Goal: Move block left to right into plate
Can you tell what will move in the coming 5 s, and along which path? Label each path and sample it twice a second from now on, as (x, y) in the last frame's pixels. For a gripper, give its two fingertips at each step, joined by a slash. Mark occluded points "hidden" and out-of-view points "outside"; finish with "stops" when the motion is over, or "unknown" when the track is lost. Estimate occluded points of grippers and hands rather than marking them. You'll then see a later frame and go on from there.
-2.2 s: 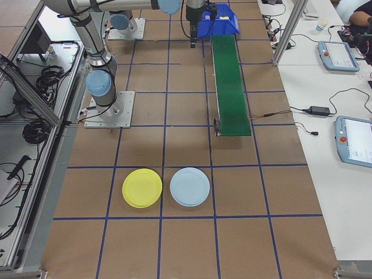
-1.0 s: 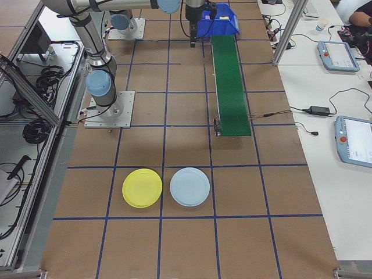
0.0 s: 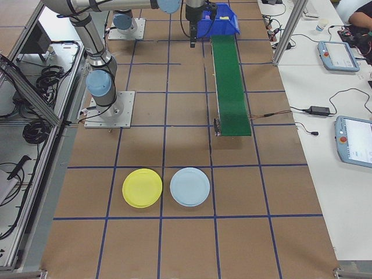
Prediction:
purple block: hidden hidden hidden hidden hidden hidden (219, 9) (220, 20) (222, 32) (222, 39) (222, 43)
robot's left gripper: outside/(215, 0) (213, 0)/(213, 7) (212, 9)/(212, 15) (210, 17)/(211, 22) (210, 22)/(210, 23) (213, 10)/(213, 11) (217, 8)/(218, 10) (223, 29)/(223, 32) (223, 31)/(223, 38) (225, 25)/(225, 32) (228, 9)/(230, 15)

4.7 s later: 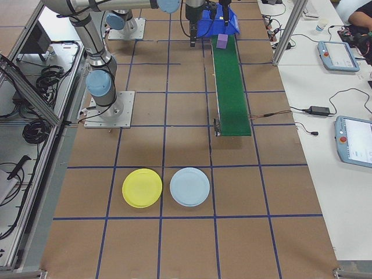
purple block: (222, 41) (223, 44) (223, 48) (224, 51) (224, 54) (224, 58) (225, 62) (225, 66) (226, 69) (227, 72) (227, 76)
yellow block: (224, 22) (224, 22) (224, 22) (224, 22) (224, 20) (224, 15) (224, 10) (223, 15) (222, 27) hidden hidden
robot's left gripper: (226, 19)/(227, 26) (227, 7)/(229, 13) (222, 15)/(224, 21) (222, 21)/(222, 25) (225, 23)/(225, 25) (227, 11)/(227, 12) (225, 6)/(225, 7) (223, 16)/(223, 18) (222, 27)/(222, 29) (224, 33)/(224, 34) (223, 34)/(223, 38)
robot's right gripper: (193, 35)/(193, 47) (193, 35)/(193, 47) (193, 35)/(193, 47) (193, 35)/(193, 47) (193, 35)/(193, 47) (193, 35)/(193, 47) (193, 35)/(193, 47) (195, 37)/(195, 48) (205, 48)/(205, 59) (220, 55)/(219, 67) (229, 73)/(226, 88)

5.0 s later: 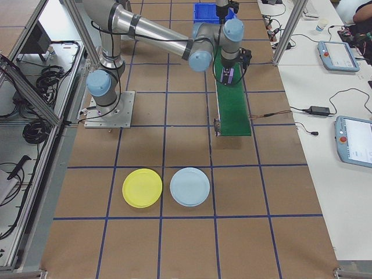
purple block: (227, 76) (228, 81) (228, 86) (228, 90) (229, 94) (230, 98) (231, 101) (232, 103) (231, 116) (228, 132) (216, 148)
yellow block: hidden hidden (221, 43) (222, 46) (223, 49) (223, 52) (224, 56) (224, 59) (225, 63) (225, 67) (226, 71)
robot's left gripper: (223, 34)/(223, 38) (222, 33)/(222, 40) (220, 9)/(221, 17) outside outside outside stops
robot's right gripper: (229, 73)/(226, 88) (231, 81)/(228, 97) (230, 81)/(227, 97) (230, 83)/(227, 99) (230, 84)/(227, 100) (232, 85)/(228, 101) (232, 86)/(229, 102) (231, 95)/(229, 104) (230, 105)/(229, 108) (225, 131)/(225, 134) (200, 160)/(201, 168)

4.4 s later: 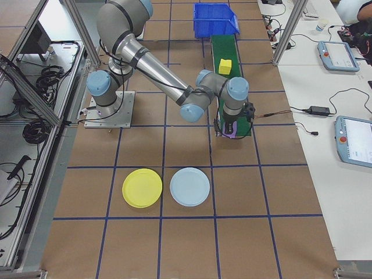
purple block: (230, 130) (218, 146) (206, 163) (194, 180) stops
yellow block: (225, 67) (226, 71) (226, 74) (227, 78) hidden hidden hidden hidden (230, 102) (228, 107) (225, 115)
robot's right gripper: (227, 126)/(227, 130) (203, 159)/(203, 164) (191, 166)/(193, 185) (190, 168)/(192, 187) (199, 161)/(203, 180) (218, 131)/(223, 148) (225, 102)/(227, 117) (229, 87)/(228, 103) (232, 89)/(231, 104) (232, 94)/(230, 108) (230, 105)/(229, 110)

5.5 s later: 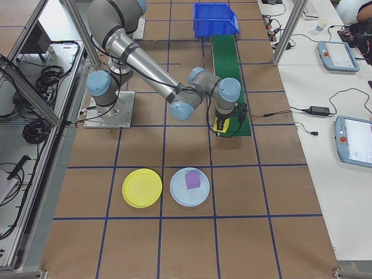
yellow block: (221, 124) (188, 149) (155, 173) (138, 185) stops
robot's right gripper: (218, 124)/(217, 126) (176, 152)/(175, 153) (141, 173)/(139, 178) (141, 176)/(138, 196) (143, 177)/(141, 197) (159, 167)/(160, 187) (179, 145)/(186, 163) (197, 120)/(207, 135) (210, 79)/(227, 87) (210, 44)/(227, 48) (207, 30)/(220, 39)

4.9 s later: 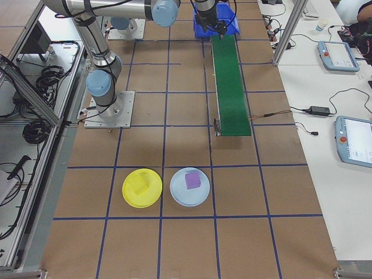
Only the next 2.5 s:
robot's right gripper: (207, 31)/(221, 38) (211, 26)/(216, 40) (212, 25)/(213, 41) (204, 37)/(203, 50) (202, 29)/(201, 41) (209, 27)/(208, 39)

